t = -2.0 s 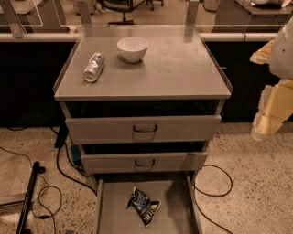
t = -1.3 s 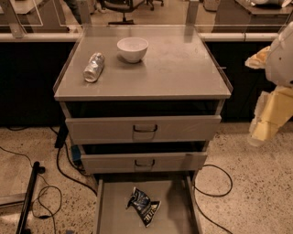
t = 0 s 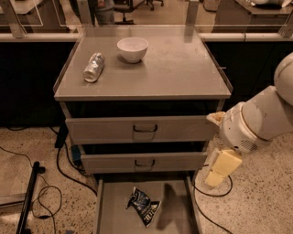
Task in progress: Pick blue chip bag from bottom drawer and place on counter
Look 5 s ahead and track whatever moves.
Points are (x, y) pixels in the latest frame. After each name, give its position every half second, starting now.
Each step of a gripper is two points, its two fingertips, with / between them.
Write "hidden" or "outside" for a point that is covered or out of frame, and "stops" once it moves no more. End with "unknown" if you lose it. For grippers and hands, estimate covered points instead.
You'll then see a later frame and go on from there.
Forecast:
robot gripper with yellow fingers: (207, 117)/(207, 186) (205, 120)/(205, 188) (198, 129)/(195, 193) (196, 139)/(190, 200) (194, 148)/(189, 205) (193, 155)/(188, 209) (190, 156)/(187, 210) (183, 163)/(179, 214) (179, 170)/(175, 218) (177, 173)/(174, 221) (179, 175)/(175, 221)

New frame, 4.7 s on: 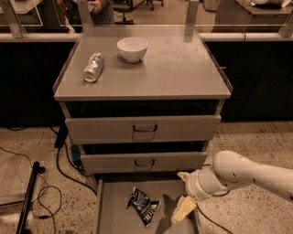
robot gripper with yellow fingers: (178, 174)/(175, 221) (180, 175)/(176, 221) (182, 178)/(176, 222) (182, 181)/(176, 224) (178, 184)/(170, 226) (171, 185)/(161, 226) (166, 186)/(155, 225) (163, 187)/(152, 223) (160, 189)/(149, 223) (156, 191)/(143, 224) (152, 192)/(138, 224)

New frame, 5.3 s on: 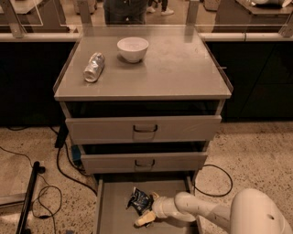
blue chip bag: (144, 206) (144, 206) (143, 207) (141, 208) (139, 210) (143, 208) (147, 206) (156, 198) (166, 191) (175, 182) (184, 173)
robot gripper with yellow fingers: (152, 192)/(136, 224) (150, 193)/(134, 225) (148, 196)/(134, 222) (146, 199)/(135, 217) (144, 202)/(137, 212) (148, 201)/(141, 209) (152, 199)/(146, 207) (162, 192)/(155, 200) (172, 184)/(165, 193) (182, 176)/(174, 186) (190, 166)/(183, 176)

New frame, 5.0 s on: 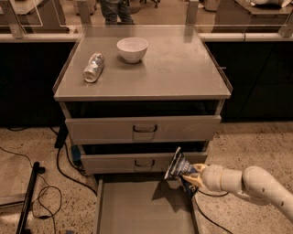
blue chip bag: (184, 173) (189, 170) (190, 161) (194, 147) (203, 130) (212, 111) (215, 105) (213, 96) (207, 80) (198, 61) (189, 55)
robot gripper with yellow fingers: (190, 166)/(183, 176) (196, 165)/(188, 175) (198, 156)/(190, 167) (203, 141)/(194, 153) (210, 123)/(202, 136) (221, 103)/(211, 118) (224, 96)/(214, 112) (222, 87)/(212, 102) (215, 70)/(206, 87) (205, 49)/(196, 68) (196, 42)/(188, 61)

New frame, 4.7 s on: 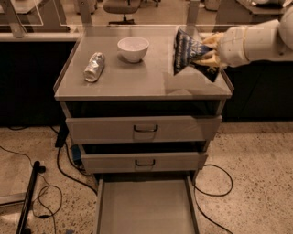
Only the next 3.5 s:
blue chip bag: (195, 55) (187, 56) (179, 56) (178, 63) (178, 66) stops
robot gripper with yellow fingers: (201, 42)/(193, 62) (193, 42)/(186, 61) (185, 42)/(179, 61) (183, 49)/(178, 66) (181, 52)/(177, 69) (181, 53)/(177, 70) (180, 53)/(177, 71) (180, 52)/(177, 76)

